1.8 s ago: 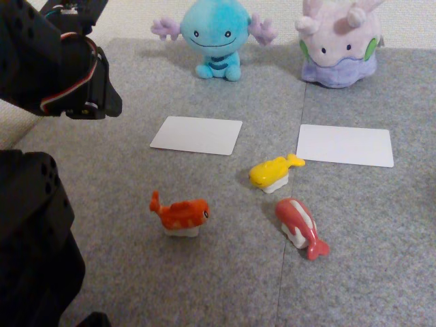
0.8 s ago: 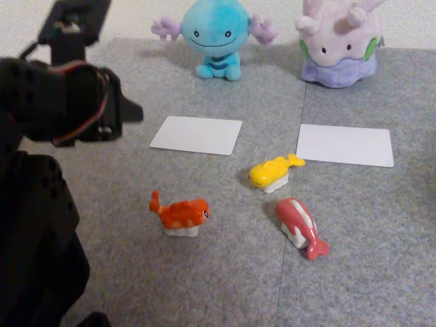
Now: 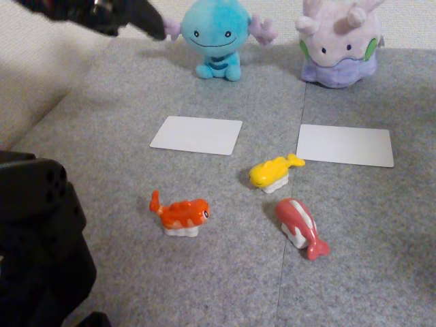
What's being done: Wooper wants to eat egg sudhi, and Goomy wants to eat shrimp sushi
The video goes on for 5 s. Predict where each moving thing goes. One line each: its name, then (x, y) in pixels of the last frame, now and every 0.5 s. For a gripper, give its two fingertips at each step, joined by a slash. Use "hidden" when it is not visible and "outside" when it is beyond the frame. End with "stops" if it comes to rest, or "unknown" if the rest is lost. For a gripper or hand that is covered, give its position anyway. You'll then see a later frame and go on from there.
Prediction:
yellow egg sushi fish figure: (274, 173) (274, 173) (274, 173) (274, 173) (263, 170) (240, 161) (155, 61) (175, 83) (192, 115) (199, 127) (199, 127)
gripper: (123, 40)/(144, 43) (214, 73)/(233, 79) (263, 146)/(279, 155) (263, 173)/(278, 182) (254, 178)/(254, 178) (230, 139)/(230, 139) (155, 66)/(155, 66) (172, 90)/(172, 90) (195, 131)/(195, 131) (193, 135)/(213, 137) (147, 77)/(196, 76)

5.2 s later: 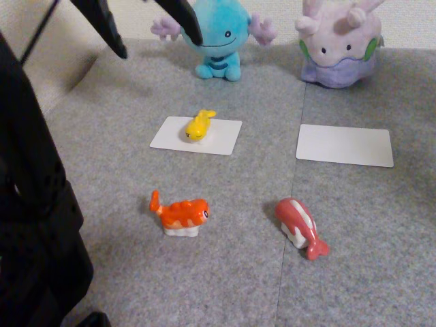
orange shrimp sushi fish figure: (181, 215) (181, 215) (181, 215) (181, 215) (181, 215) (182, 213) (186, 206) (161, 204) (155, 204) (155, 204) (161, 199)
gripper: (124, 55)/(178, 49) (131, 99)/(187, 77) (120, 182)/(161, 148) (156, 202)/(182, 166) (178, 232)/(200, 202) (180, 248)/(202, 226) (191, 241)/(199, 233) (177, 249)/(177, 248) (160, 207)/(194, 184) (132, 218)/(168, 202) (141, 233)/(165, 219)

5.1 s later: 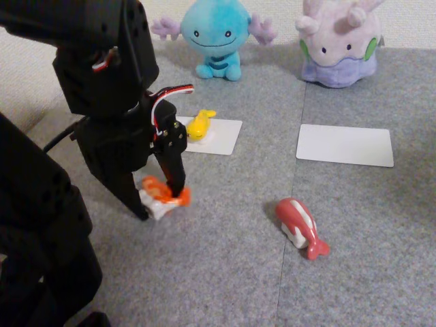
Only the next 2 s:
orange shrimp sushi fish figure: (162, 198) (147, 195) (172, 121) (258, 100) (314, 114)
gripper: (143, 229)/(159, 220) (131, 220)/(141, 215) (157, 145)/(167, 142) (251, 112)/(262, 110) (304, 122)/(314, 122)

